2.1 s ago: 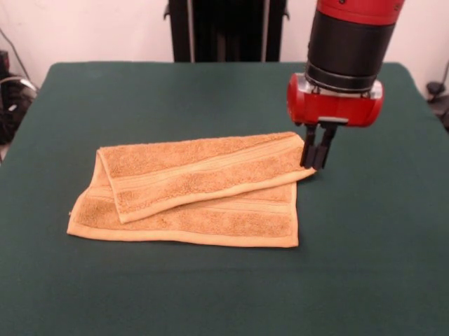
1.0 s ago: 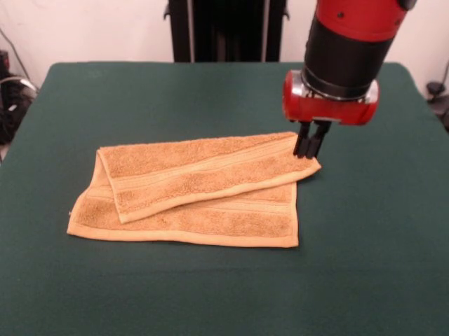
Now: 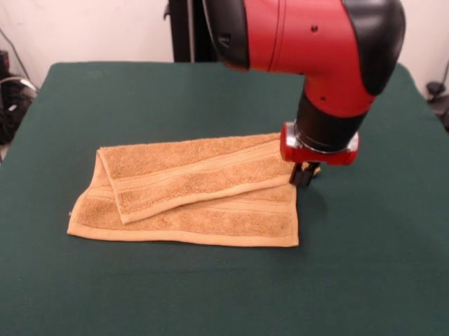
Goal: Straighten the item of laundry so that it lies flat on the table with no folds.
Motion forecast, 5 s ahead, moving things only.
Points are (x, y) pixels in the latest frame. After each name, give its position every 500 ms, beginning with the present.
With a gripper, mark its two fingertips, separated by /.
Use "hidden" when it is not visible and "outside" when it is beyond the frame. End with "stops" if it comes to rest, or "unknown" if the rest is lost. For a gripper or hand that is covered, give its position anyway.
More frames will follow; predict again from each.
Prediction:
gripper: (300, 183)/(300, 183) (310, 192)/(310, 192) (313, 194)/(313, 194) (315, 194)/(315, 194) (328, 194)/(309, 191) (330, 194)/(304, 191) (333, 186)/(307, 183) (338, 154)/(311, 151) (339, 149)/(313, 146) (348, 171)/(323, 169) (348, 172)/(323, 170)

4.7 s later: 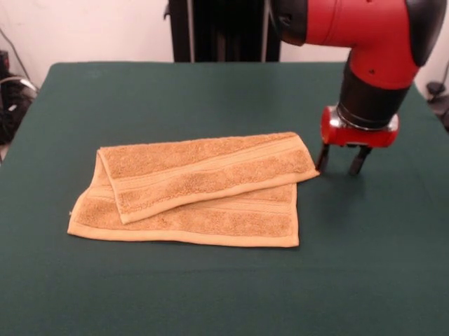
gripper: (351, 174)/(326, 172) (345, 171)/(320, 169) (329, 168)/(306, 166) (324, 167)/(301, 166) (323, 167)/(300, 166) (323, 168)/(300, 166) (323, 168)/(300, 166) (323, 168)/(299, 166) (323, 168)/(299, 167) (323, 168)/(299, 167) (320, 168)/(304, 167)

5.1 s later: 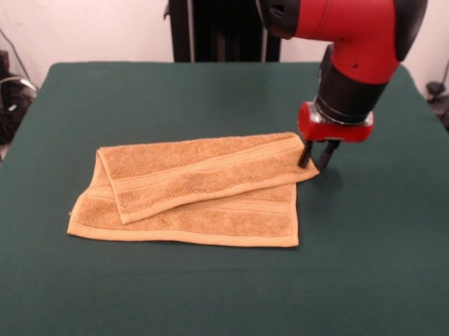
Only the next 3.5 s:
gripper: (318, 168)/(306, 167) (314, 168)/(314, 168) (314, 168)/(314, 168) (309, 162)/(309, 162) (286, 140)/(286, 140) (277, 129)/(277, 129) (282, 139)/(282, 139) (283, 140)/(283, 140)

